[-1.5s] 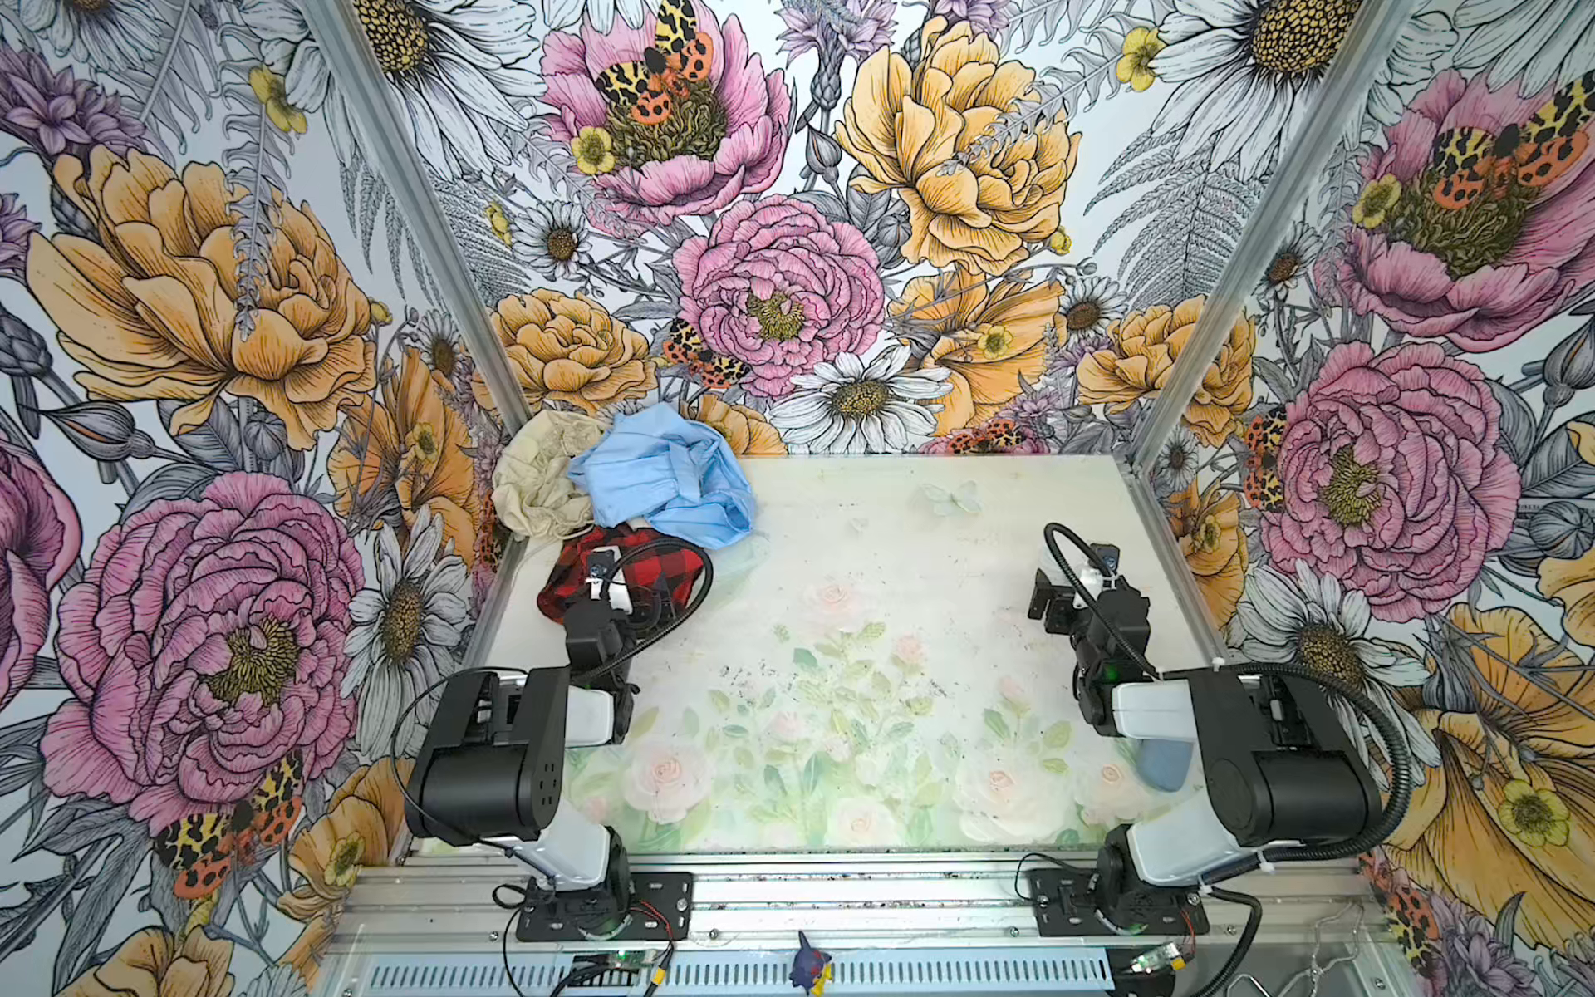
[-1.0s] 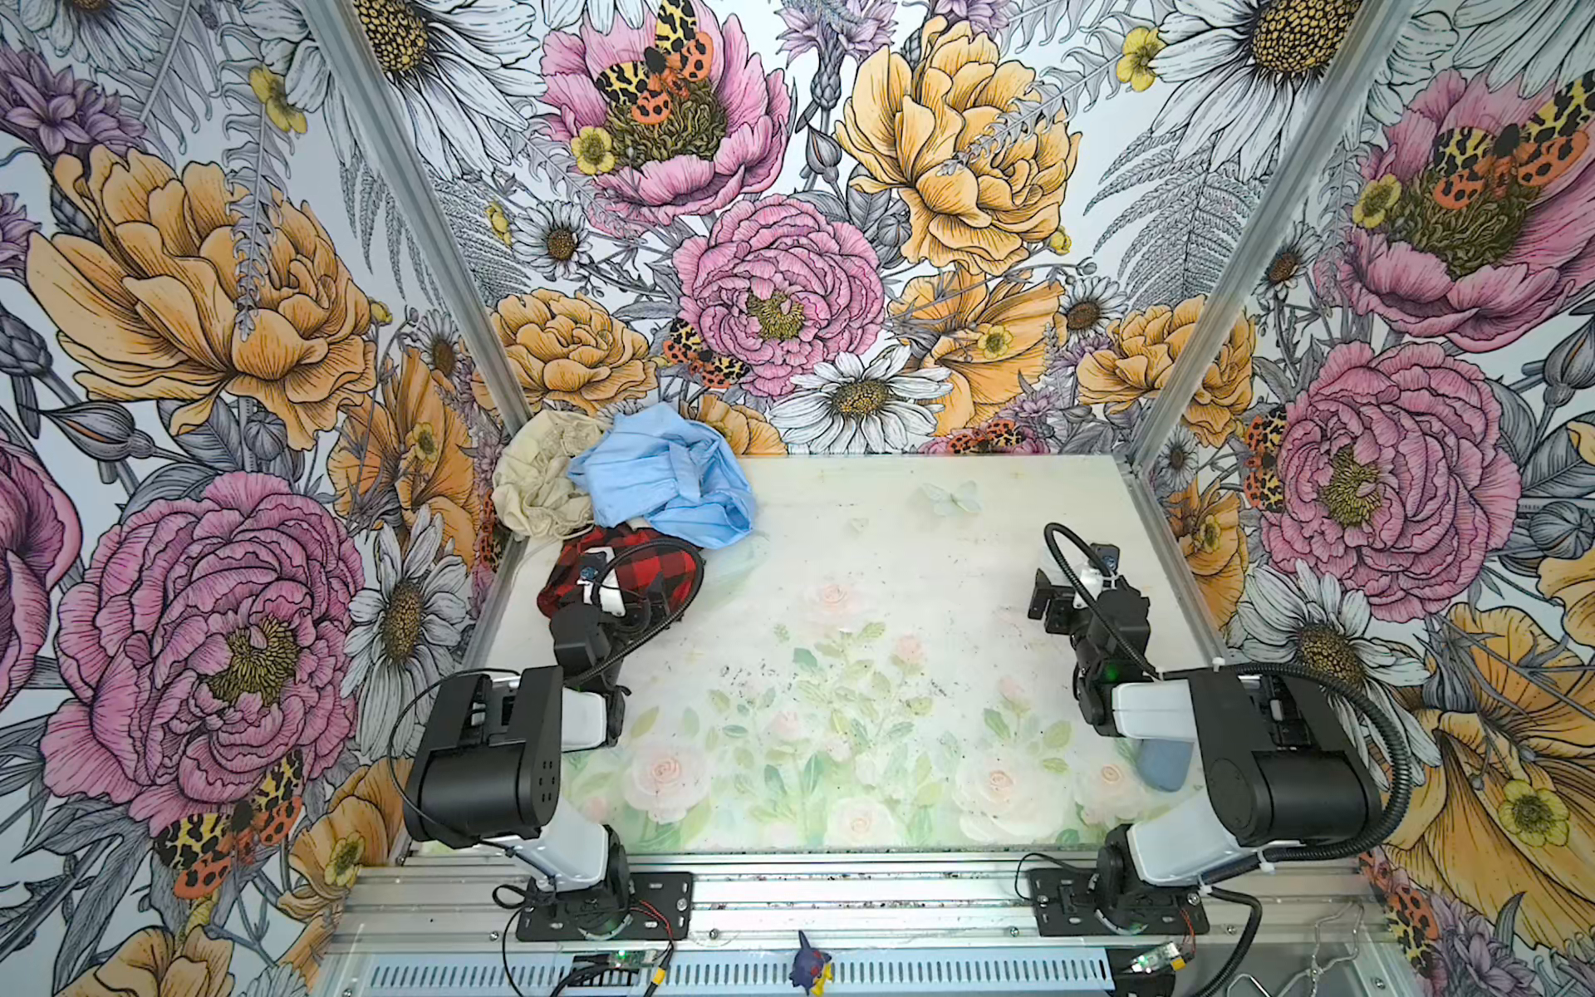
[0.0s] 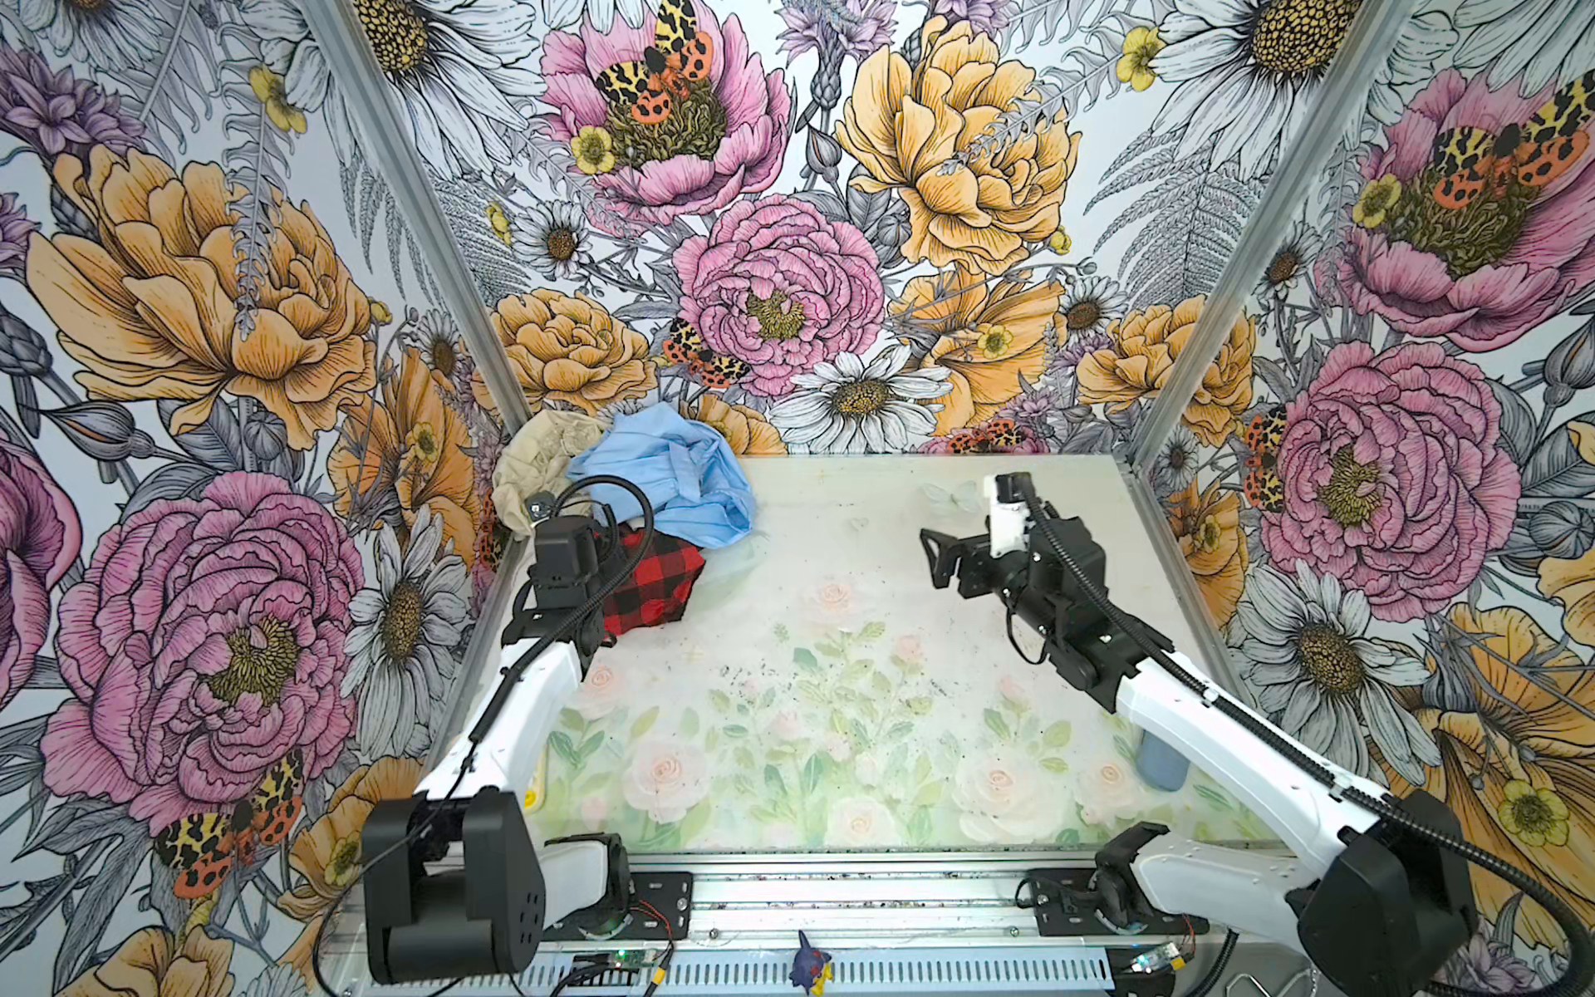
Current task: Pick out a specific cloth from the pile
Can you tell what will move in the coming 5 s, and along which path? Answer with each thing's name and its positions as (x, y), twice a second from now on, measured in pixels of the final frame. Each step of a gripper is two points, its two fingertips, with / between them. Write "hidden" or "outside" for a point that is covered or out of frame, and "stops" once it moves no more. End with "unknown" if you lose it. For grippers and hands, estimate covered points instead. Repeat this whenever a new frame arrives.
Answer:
red and black plaid shirt: (621, 581) (613, 564) (604, 546) (684, 505) (874, 463) (944, 531) (967, 553) (967, 553) (1012, 524) (1049, 553) (1027, 583)
left gripper: (553, 563)/(588, 563) (551, 512)/(579, 512) (549, 460)/(570, 460) (650, 355)/(666, 358) (860, 280)/(871, 292) (864, 418)/(859, 462) (787, 493)/(819, 533) (780, 525)/(814, 567) (778, 533)/(814, 574) (788, 533)/(825, 576) (800, 543)/(835, 586)
right gripper: (922, 531)/(937, 586) (877, 566)/(898, 620) (831, 602)/(858, 654) (842, 610)/(867, 665) (916, 591)/(930, 650) (945, 578)/(948, 628) (899, 535)/(900, 575) (894, 549)/(902, 570) (1023, 461)/(1025, 478) (1066, 434)/(1069, 451) (952, 519)/(962, 556)

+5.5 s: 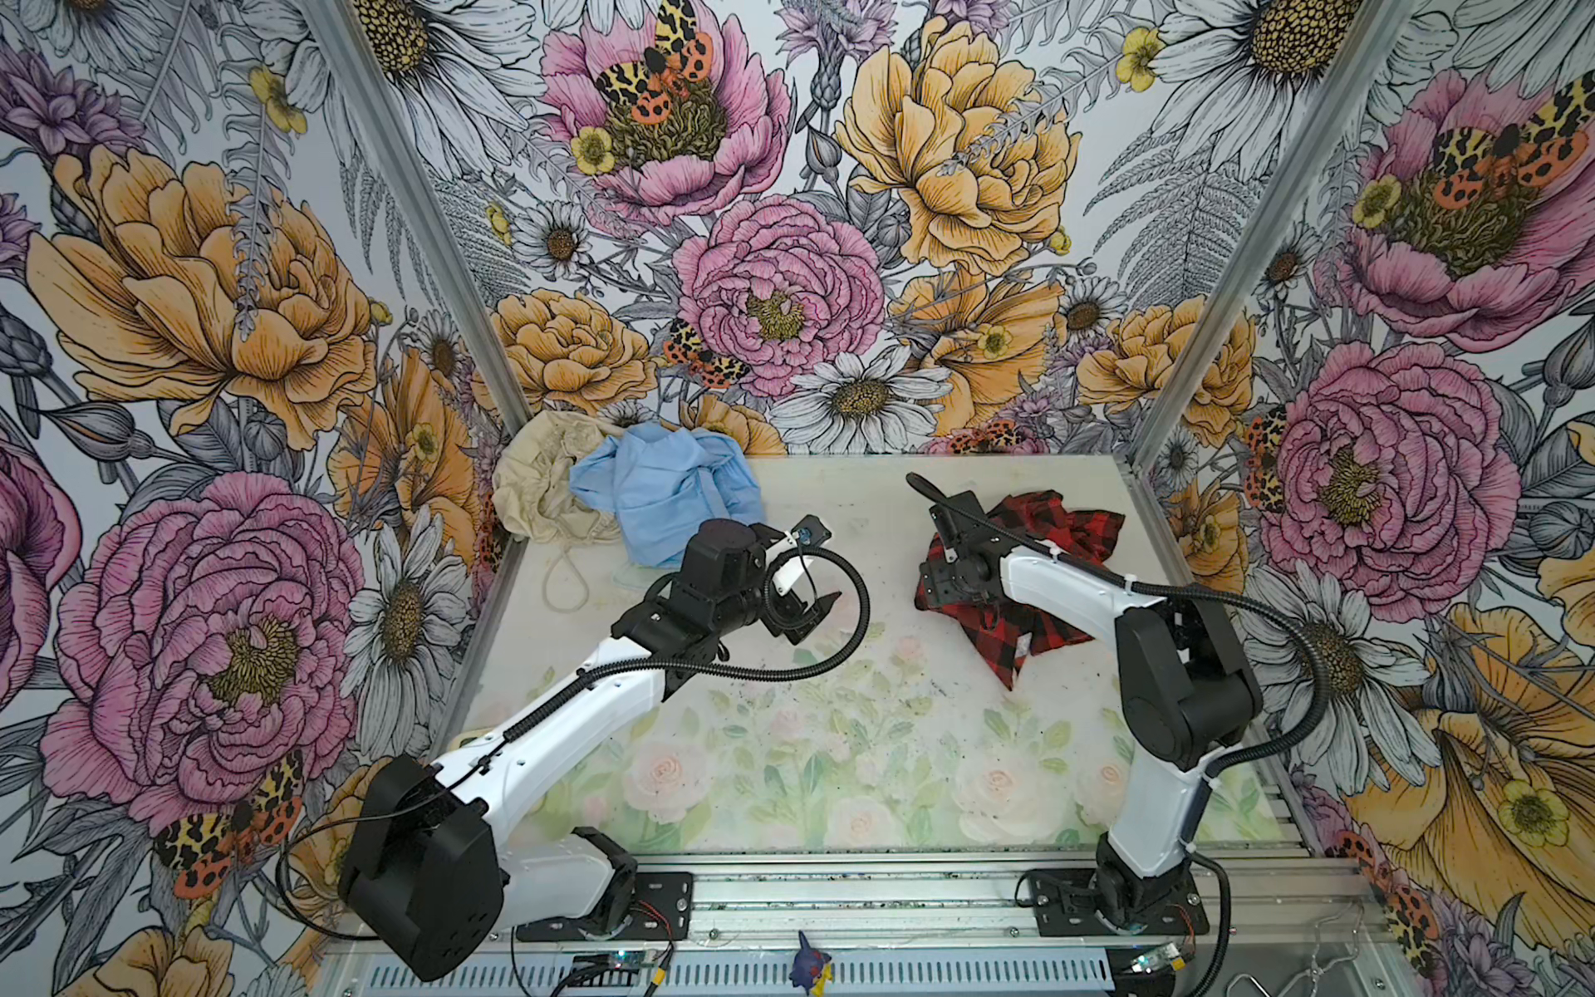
red and black plaid shirt: (1017, 573) (1011, 573) (1024, 479) (1077, 386) (1017, 444) (1034, 461) (1009, 513) (996, 537) stops
right gripper: (922, 571)/(937, 601) (928, 552)/(941, 570) (1059, 404)/(1059, 421) (1124, 309)/(1121, 329) (1014, 344)/(1012, 364) (1124, 384)/(1121, 404) (1017, 441)/(1018, 461) (1005, 480)/(1006, 503) (1033, 506)/(1029, 532) (1034, 521)/(1030, 548) (1063, 582)/(1053, 608)

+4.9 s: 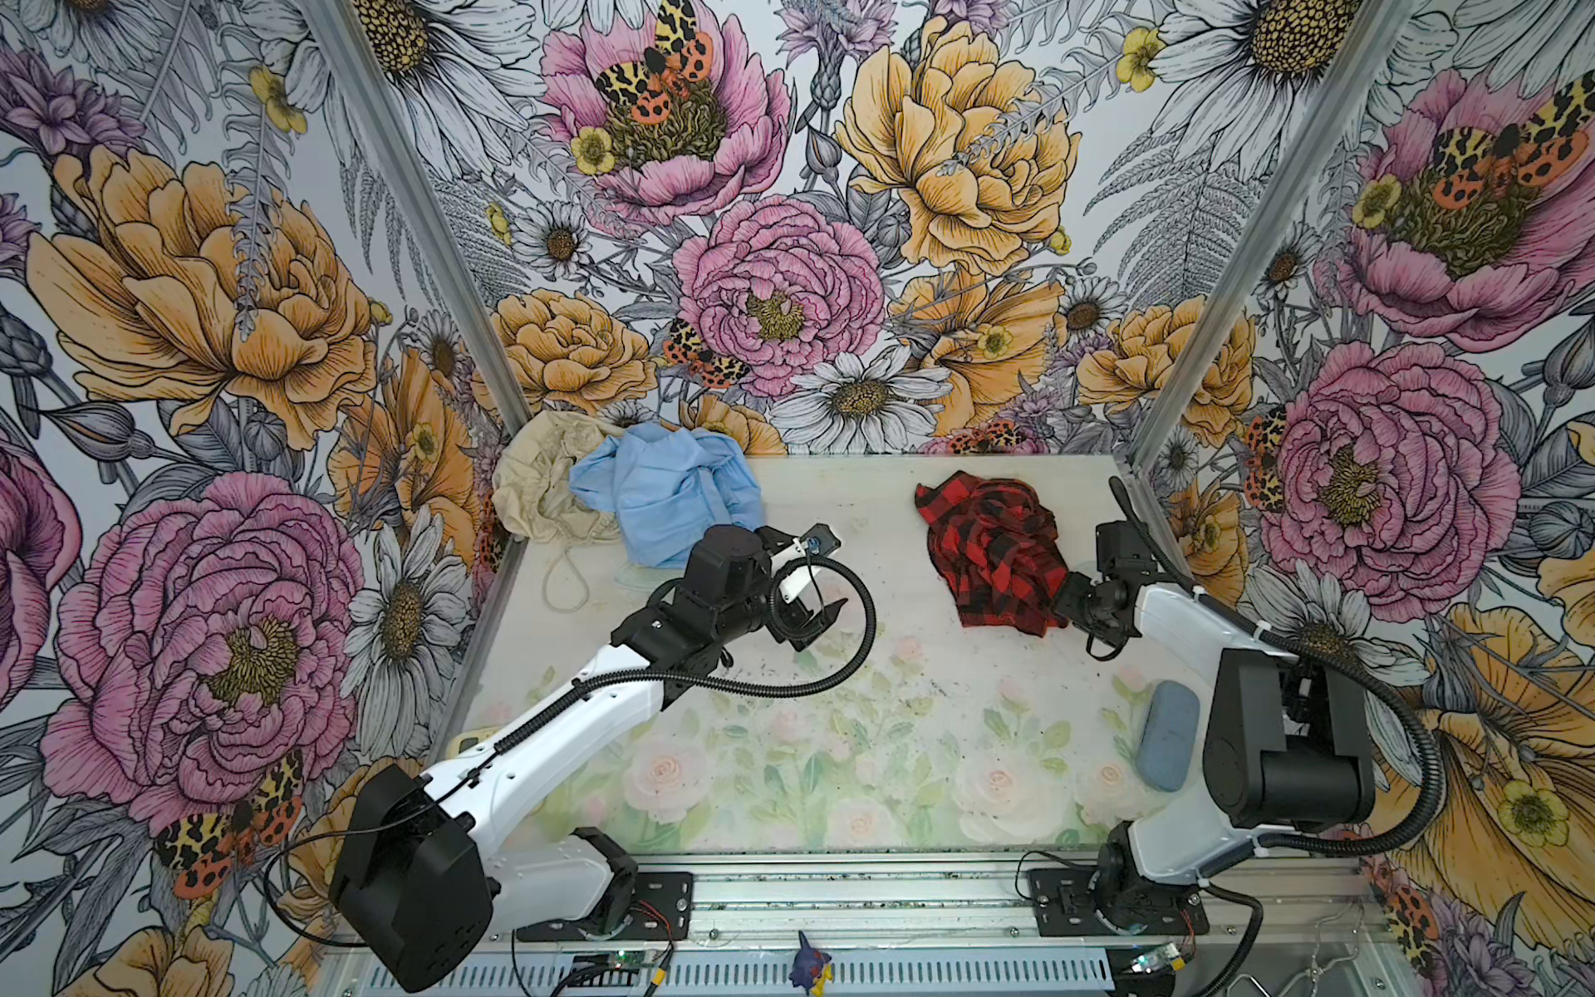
red and black plaid shirt: (994, 548) (992, 548) (992, 545) (985, 527) (968, 517) (968, 525) (1010, 528) (1038, 527) stops
left gripper: (807, 551)/(850, 598) (807, 551)/(850, 600) (807, 551)/(850, 603) (807, 549)/(851, 606) (807, 548)/(851, 607) (807, 546)/(850, 606) (806, 544)/(848, 604) (803, 542)/(847, 602) (790, 535)/(835, 589) (705, 522)/(759, 539) (592, 576)/(688, 571)
right gripper: (1064, 581)/(1054, 608) (1058, 585)/(1050, 606) (1064, 561)/(1059, 578) (1032, 500)/(1029, 516) (968, 461)/(967, 479) (956, 472)/(954, 489) (974, 464)/(984, 486) (988, 453)/(1006, 481) (1011, 440)/(1026, 474) (1058, 520)/(1052, 561) (1072, 614)/(1055, 651)

